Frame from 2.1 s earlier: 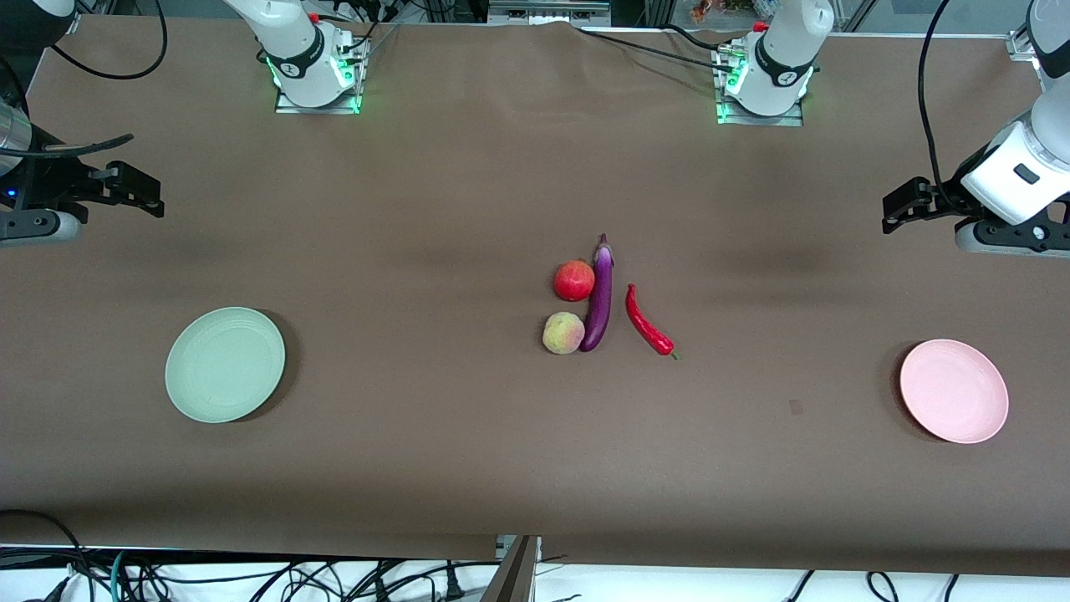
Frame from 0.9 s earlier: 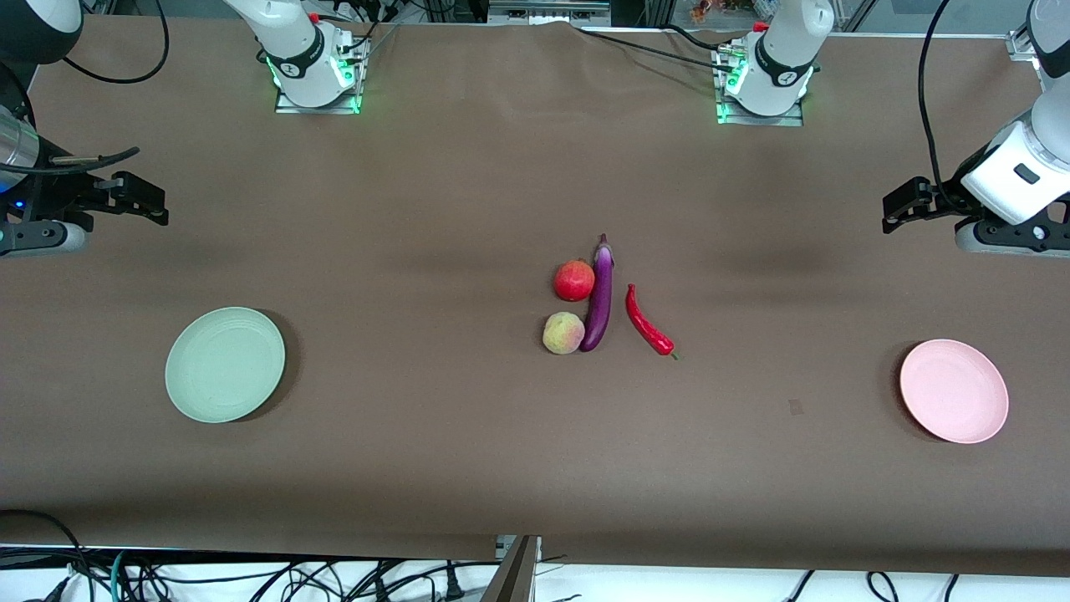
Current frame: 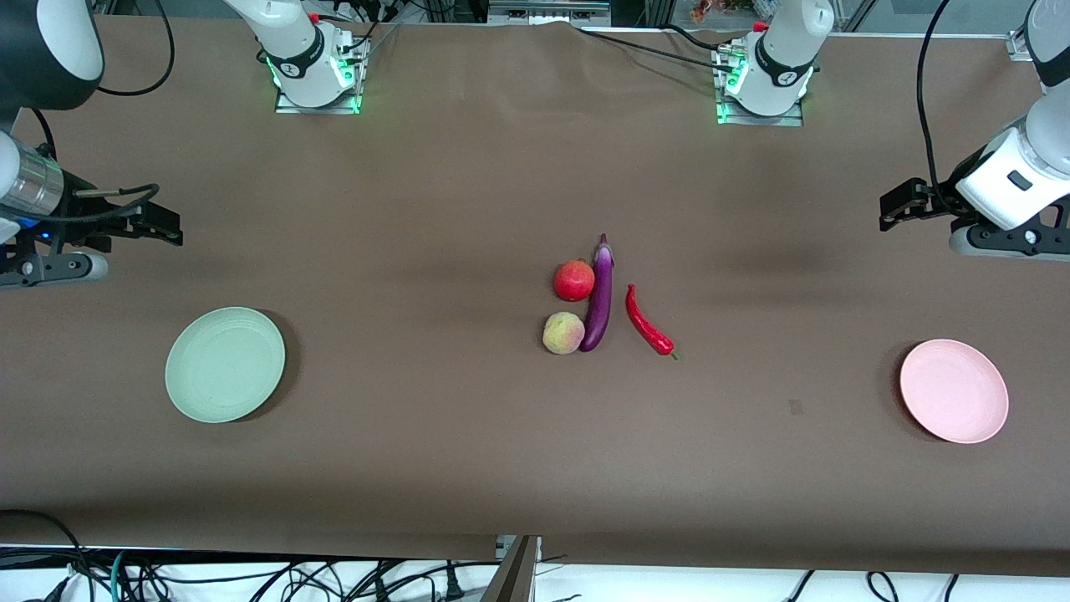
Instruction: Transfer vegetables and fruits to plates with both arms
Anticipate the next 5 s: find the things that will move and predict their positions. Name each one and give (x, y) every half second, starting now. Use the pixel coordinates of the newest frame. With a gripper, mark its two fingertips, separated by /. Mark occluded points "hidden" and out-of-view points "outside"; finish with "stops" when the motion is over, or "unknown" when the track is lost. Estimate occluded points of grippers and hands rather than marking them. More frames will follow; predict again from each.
red chili pepper: (647, 324) (647, 324) (647, 324) (647, 324) (645, 324) (657, 323) (739, 327) (849, 348) (944, 376) (940, 380) (935, 386)
robot's left gripper: (884, 225)/(949, 229) (855, 256)/(913, 251) (758, 311)/(804, 291) (654, 336)/(693, 312) (635, 346)/(665, 328) (645, 340)/(655, 334) (730, 344)/(741, 339) (877, 356)/(891, 355) (943, 381)/(958, 384) (937, 384)/(951, 388) (916, 381)/(964, 393)
robot's right gripper: (112, 246)/(177, 240) (116, 249)/(180, 244) (130, 260)/(193, 253) (254, 294)/(311, 296) (326, 316)/(375, 324) (423, 317)/(466, 333) (502, 278)/(545, 291) (541, 259)/(583, 269) (549, 257)/(590, 265) (551, 260)/(591, 268) (556, 263)/(593, 270)

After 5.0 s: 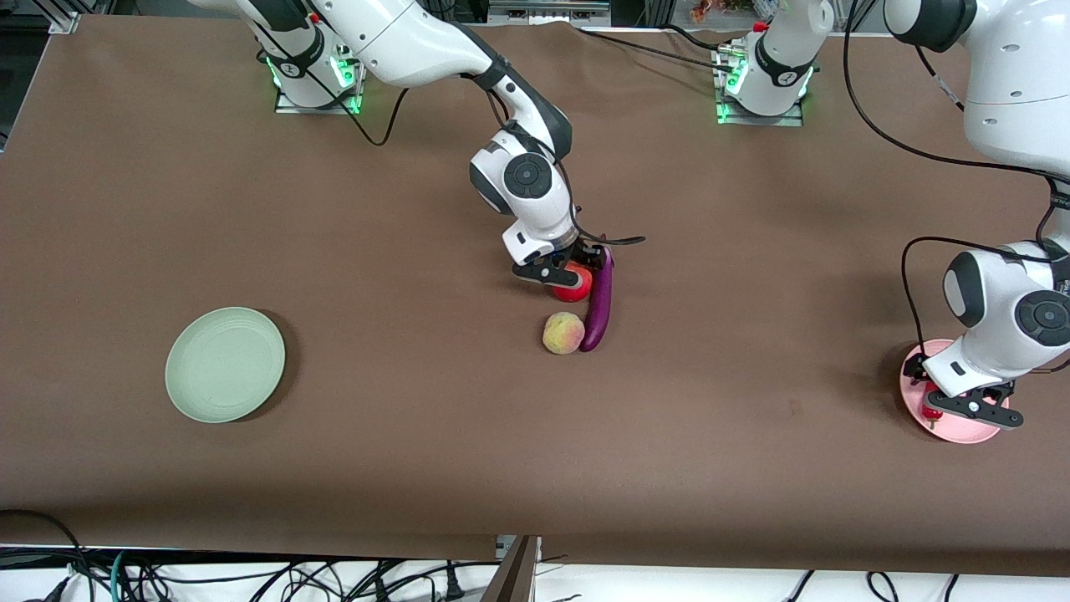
red apple-like fruit: (572, 281) (559, 318) (546, 356) (539, 368) (541, 368) (542, 368) (541, 368) (541, 369) (540, 369) (540, 374) (492, 384)
yellow-pink peach: (563, 333) (577, 355) (590, 378) (588, 368) stops
robot's left gripper: (916, 381)/(964, 394) (887, 373)/(940, 389) (843, 360)/(893, 374) (840, 360)/(891, 373) (840, 359)/(890, 373) (840, 359)/(890, 373) (840, 359)/(890, 373) (839, 359)/(889, 373) (839, 359)/(889, 372) (826, 356)/(876, 370) (778, 306)/(827, 324)
robot's right gripper: (557, 264)/(592, 270) (545, 290)/(554, 292) (493, 302)/(506, 305) (505, 309)/(548, 318) (509, 337)/(553, 340) (508, 360)/(552, 357) (515, 365)/(560, 361) (513, 374)/(557, 371) (516, 375)/(560, 371) (522, 380)/(558, 375) (479, 392)/(519, 389)

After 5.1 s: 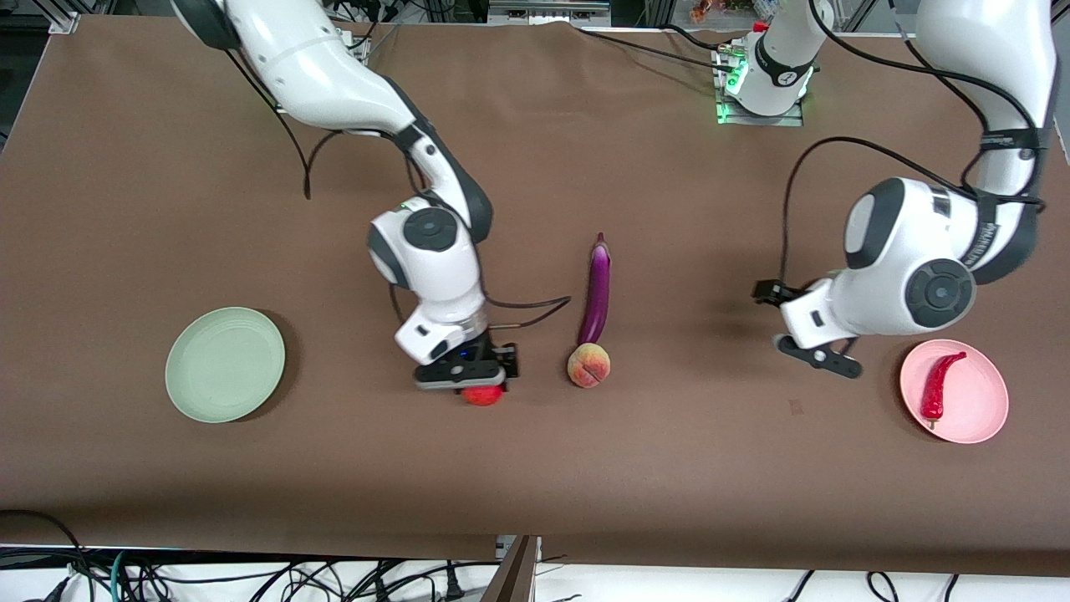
red apple-like fruit: (481, 386) (291, 393) (250, 381) (214, 368) (223, 349) (232, 337) (236, 329) stops
yellow-pink peach: (588, 365) (588, 365) (588, 366) (588, 368) (585, 351) (582, 339) (580, 331) stops
purple eggplant: (597, 293) (597, 293) (601, 294) (606, 296) (667, 296) (775, 316) (896, 345) (979, 371) (995, 392) (992, 396) (986, 395)
robot's left gripper: (758, 297)/(805, 315) (651, 275)/(697, 285) (591, 276)/(633, 283) (593, 288)/(615, 290) (647, 280)/(666, 280) (767, 290)/(788, 290) (909, 328)/(932, 333) (984, 364)/(1006, 372) (996, 382)/(1017, 391) (986, 384)/(1013, 396) (983, 381)/(1041, 405)
robot's right gripper: (457, 391)/(499, 389) (269, 408)/(311, 392) (189, 395)/(227, 376) (188, 380)/(224, 363) (205, 385)/(247, 366) (321, 377)/(365, 371) (460, 355)/(505, 355) (535, 336)/(583, 331) (548, 348)/(594, 338) (562, 340)/(605, 327) (561, 342)/(603, 328)

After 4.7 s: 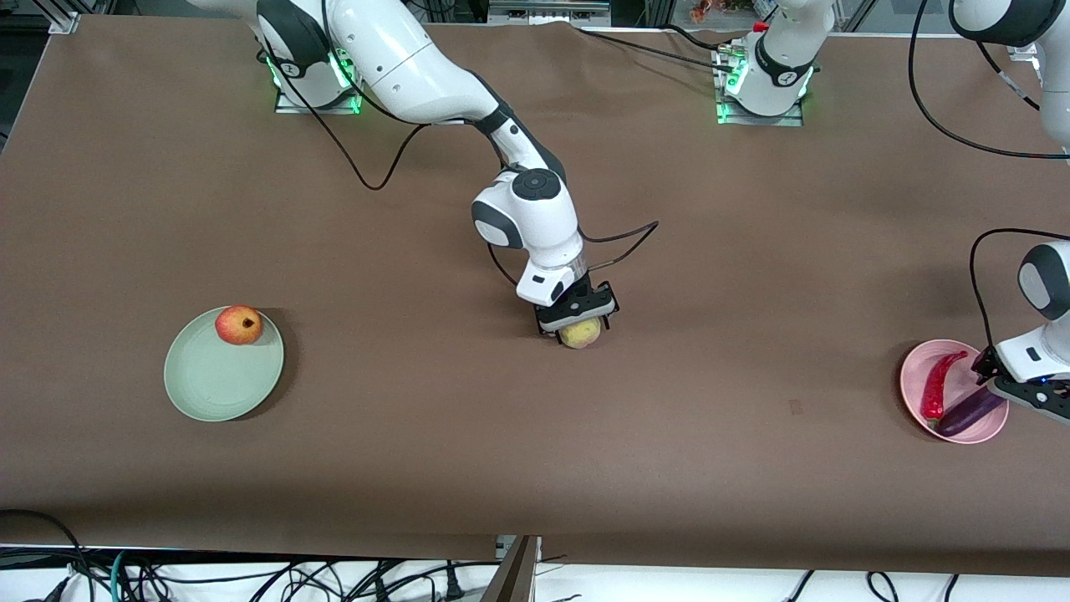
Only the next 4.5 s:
yellow-pink peach: (580, 329) (582, 329) (568, 340) (449, 359) (302, 381) (214, 388) (205, 377) (204, 380) stops
robot's left gripper: (983, 382)/(1028, 401) (976, 370)/(1034, 395) (928, 321)/(992, 334) (903, 275)/(971, 280) (890, 251)/(956, 246) (879, 222)/(945, 224) stops
robot's right gripper: (562, 341)/(605, 327) (563, 342)/(602, 329) (562, 347)/(599, 335) (451, 377)/(494, 366) (276, 412)/(321, 394) (176, 404)/(217, 383) (191, 388)/(228, 370) (184, 386)/(227, 365) (154, 352)/(206, 338) (125, 252)/(185, 245)

